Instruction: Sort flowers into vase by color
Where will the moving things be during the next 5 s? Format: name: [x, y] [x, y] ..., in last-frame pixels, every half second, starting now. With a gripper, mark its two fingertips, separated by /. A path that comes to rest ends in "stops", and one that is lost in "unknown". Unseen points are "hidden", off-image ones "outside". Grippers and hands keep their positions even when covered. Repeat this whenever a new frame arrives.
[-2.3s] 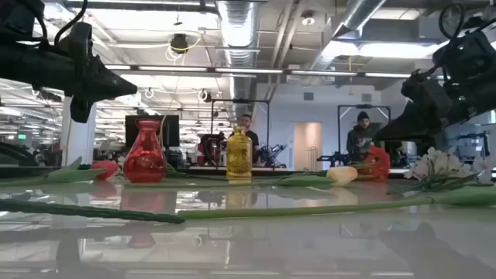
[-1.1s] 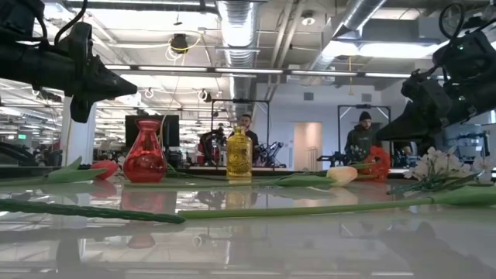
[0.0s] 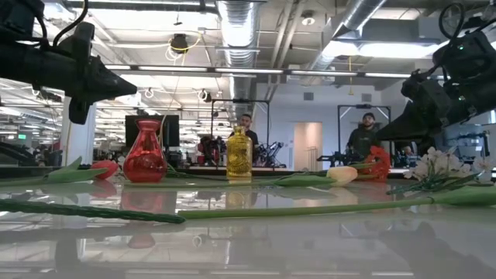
red flower bunch: [363, 166] [363, 166] [363, 166] [363, 166] [363, 166] [363, 166] [363, 166] [371, 166] [385, 168] stops
robot's left gripper: [136, 89]/[136, 89] [140, 60]/[140, 60] [168, 10]/[168, 10] [244, 55]/[245, 53] [306, 121]/[310, 122] [313, 162]/[318, 164] [307, 173]/[315, 174] [310, 172]/[311, 172] [336, 116]/[336, 116] [327, 149]/[332, 148] [316, 188]/[325, 189]
robot's right gripper: [376, 137]/[376, 140] [376, 141]/[376, 142] [363, 81]/[362, 86] [365, 53]/[363, 59] [370, 44]/[367, 50] [371, 42]/[369, 48] [372, 39]/[369, 45] [374, 27]/[371, 34] [383, 0]/[379, 7] [382, 1]/[378, 9] [381, 4]/[377, 11]

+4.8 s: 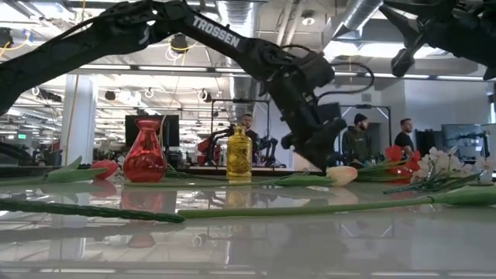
red flower bunch: [387, 168] [387, 168] [367, 97] [310, 28] [250, 50] [254, 53] [243, 21] [199, 14] [185, 27] [193, 32] [198, 37]
robot's left gripper: [324, 170]/[333, 171] [318, 191]/[319, 191] [325, 110]/[325, 110] [283, 52]/[283, 52] [247, 77]/[247, 77] [247, 86]/[247, 86] [243, 52]/[243, 52] [180, 24]/[180, 24] [169, 65]/[169, 65] [173, 74]/[173, 74] [173, 82]/[173, 82]
robot's right gripper: [382, 3]/[378, 10] [381, 4]/[377, 11] outside outside [367, 6]/[364, 13] [365, 10]/[362, 17] [359, 6]/[356, 13] outside outside outside outside

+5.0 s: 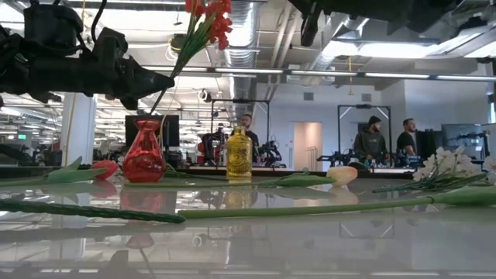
red flower bunch: [198, 37] [198, 37] [198, 58] [194, 64] [190, 67] stops
red flower bunch: [77, 210] [77, 210] [77, 210] [77, 210] [77, 210] [77, 210] [77, 210] [77, 210] [77, 210] [68, 204] hidden
robot's left gripper: [173, 82]/[173, 82] [173, 82]/[173, 82] [173, 90]/[173, 88] [173, 94]/[173, 90] [161, 91]/[159, 85] [124, 54]/[121, 46] [80, 16]/outside outside outside outside [88, 54]/[88, 54]

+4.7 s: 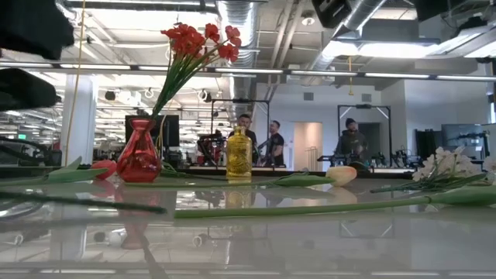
red flower bunch: [64, 201] hidden hidden [262, 3] [271, 2] [70, 19] hidden hidden hidden hidden hidden
robot's right gripper: outside outside outside outside [255, 8]/[251, 4] [268, 16]/[267, 17] outside outside outside outside outside

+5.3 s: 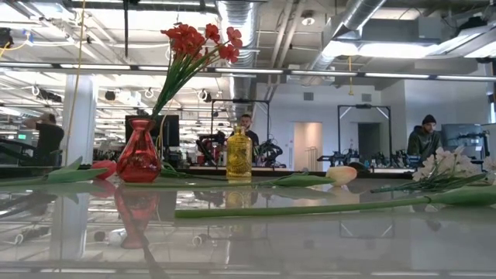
red flower bunch: [126, 16] [142, 24] [152, 37] [152, 49] [153, 62] [153, 71] stops
red tulip: [64, 174] [64, 174] [64, 174] [64, 174] [64, 174] [64, 174] [64, 174] [64, 174] [77, 144] [100, 93] [117, 33]
robot's left gripper: [141, 1]/[141, 1] [152, 45]/[152, 44] [158, 66]/[158, 66] [154, 85]/[155, 85] [141, 89]/[150, 85] [80, 113]/[86, 103] [40, 159]/[49, 157] [27, 189]/[37, 189] [55, 161]/[55, 161] [108, 91]/[108, 91] [128, 14]/[128, 14]

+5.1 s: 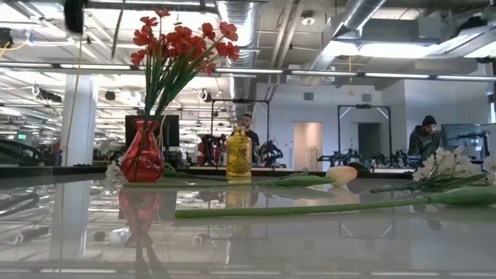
red tulip: [119, 19] [129, 15] [139, 25] [144, 31] [147, 32] [153, 39] [162, 45] stops
robot's left gripper: outside outside outside [148, 1]/[148, 1] [150, 20]/[150, 20] [151, 45]/[151, 43] [150, 57]/[150, 53] [148, 45]/[147, 40] [100, 68]/[95, 59] [94, 95]/[88, 87] [95, 100]/[89, 91]
robot's right gripper: outside outside outside outside outside outside outside outside/[456, 24] outside outside outside

